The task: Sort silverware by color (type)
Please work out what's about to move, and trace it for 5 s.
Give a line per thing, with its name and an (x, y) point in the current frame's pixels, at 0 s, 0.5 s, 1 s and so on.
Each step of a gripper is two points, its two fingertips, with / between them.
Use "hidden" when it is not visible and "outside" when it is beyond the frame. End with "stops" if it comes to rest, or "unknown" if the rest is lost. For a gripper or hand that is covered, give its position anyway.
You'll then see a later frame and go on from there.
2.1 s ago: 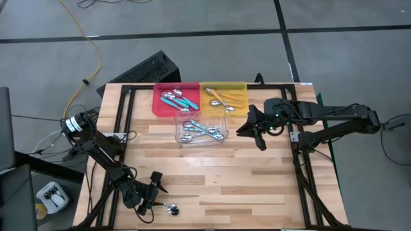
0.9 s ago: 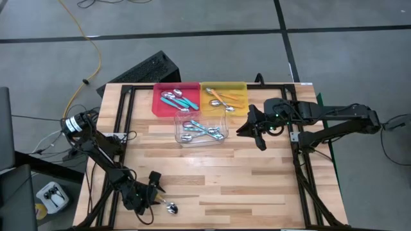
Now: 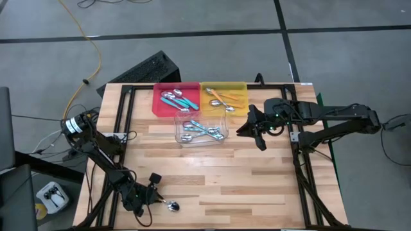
orange-handled spoon: (165, 202) (166, 191) (166, 176) (167, 160) (166, 146) (166, 135) (167, 129) (168, 125) (167, 120) (166, 113) (166, 111)
robot's left gripper: (163, 197)/(162, 199) (164, 190)/(163, 191) (165, 173)/(165, 175) (165, 159)/(165, 160) (166, 144)/(166, 145) (166, 134)/(166, 135) (167, 129)/(168, 131) (168, 125)/(168, 126) (169, 120)/(170, 121) (168, 112)/(168, 113) (167, 110)/(167, 112)
robot's right gripper: (237, 135)/(236, 132) (236, 135)/(236, 132) (231, 128)/(231, 125) (227, 120)/(227, 116) (226, 112)/(227, 109) (220, 115)/(220, 111) (218, 114)/(218, 111) (218, 114)/(218, 111) (217, 113)/(217, 110) (217, 111)/(217, 108) (229, 99)/(229, 96)

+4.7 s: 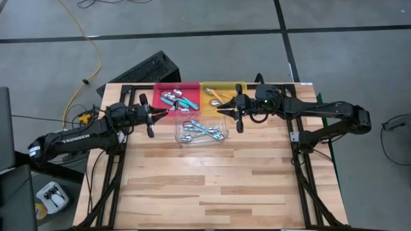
orange-handled spoon: (166, 111) (166, 111) (166, 110) (171, 109) (179, 107) (186, 105) (194, 101) (210, 93) (220, 90) (223, 99) (225, 104)
robot's left gripper: (167, 111)/(167, 112) (167, 110)/(167, 112) (167, 110)/(168, 111) (172, 108)/(172, 109) (179, 108)/(179, 109) (186, 104)/(187, 105) (194, 103)/(195, 104) (213, 98)/(213, 99) (220, 90)/(221, 91) (217, 89)/(220, 94) (218, 86)/(220, 93)
robot's right gripper: (217, 110)/(217, 107) (243, 100)/(243, 96) (259, 110)/(259, 106) (270, 103)/(271, 101) (262, 113)/(263, 111) (259, 117)/(259, 115) (258, 118)/(258, 116) (257, 119)/(258, 116) (257, 122)/(257, 119) stops

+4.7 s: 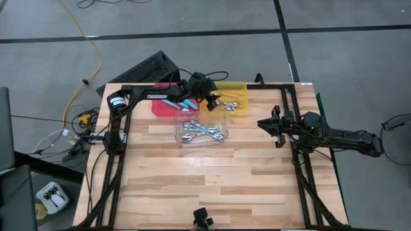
robot's left gripper: (217, 90)/(220, 96) (219, 88)/(220, 95) (192, 94)/(194, 103) (174, 104)/(175, 112) (172, 110)/(173, 118) (171, 113)/(172, 121) stops

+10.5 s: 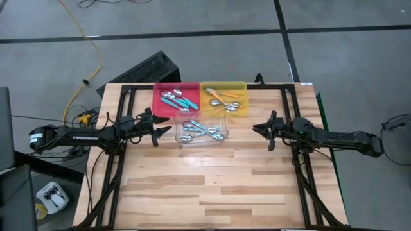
robot's left gripper: (170, 120)/(172, 127) (170, 120)/(172, 127) (170, 120)/(172, 127) (170, 120)/(172, 127) (170, 120)/(172, 127) (170, 121)/(172, 128) (169, 121)/(171, 127) (164, 129)/(167, 135) stops

